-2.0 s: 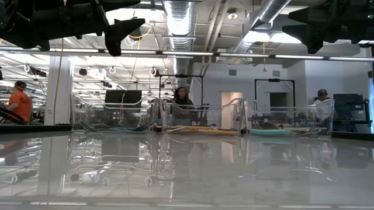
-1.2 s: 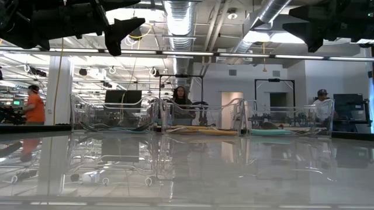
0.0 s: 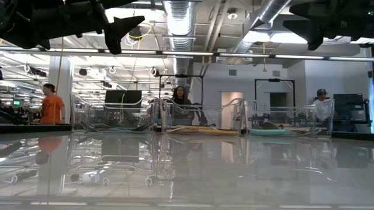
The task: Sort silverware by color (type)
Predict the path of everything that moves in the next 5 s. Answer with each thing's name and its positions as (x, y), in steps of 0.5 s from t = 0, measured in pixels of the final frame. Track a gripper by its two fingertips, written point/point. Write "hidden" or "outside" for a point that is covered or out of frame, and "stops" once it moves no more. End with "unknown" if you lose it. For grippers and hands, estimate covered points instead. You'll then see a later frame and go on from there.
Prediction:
robot's left gripper: (144, 16)/outside (144, 21)/(141, 3) (145, 22)/(141, 5) (145, 22)/(141, 5) (145, 22)/(141, 5) (145, 22)/(141, 5) (145, 24)/(141, 7) (138, 5)/outside (125, 13)/outside (125, 21)/(121, 5) (117, 39)/(114, 25)
robot's right gripper: (287, 10)/(281, 25) (287, 11)/(281, 25) (287, 11)/(281, 26) (287, 11)/(281, 26) (287, 13)/(281, 28) (287, 13)/(281, 28) (287, 13)/(281, 28) outside/(284, 15) (300, 2)/(296, 16) (296, 22)/(293, 33) (294, 39)/(291, 49)

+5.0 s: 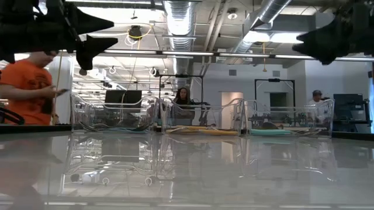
robot's left gripper: (117, 39)/(114, 25) (113, 30)/(102, 14) (111, 38)/(99, 23) (112, 64)/(103, 53) (111, 37)/(99, 23) (93, 35)/(80, 22) (89, 51)/(76, 41) (88, 60)/(74, 53) (89, 25)/(73, 16) (95, 38)/(81, 31) (97, 49)/(85, 39)
robot's right gripper: (294, 39)/(291, 49) (301, 44)/(291, 57) (300, 48)/(290, 60) stops

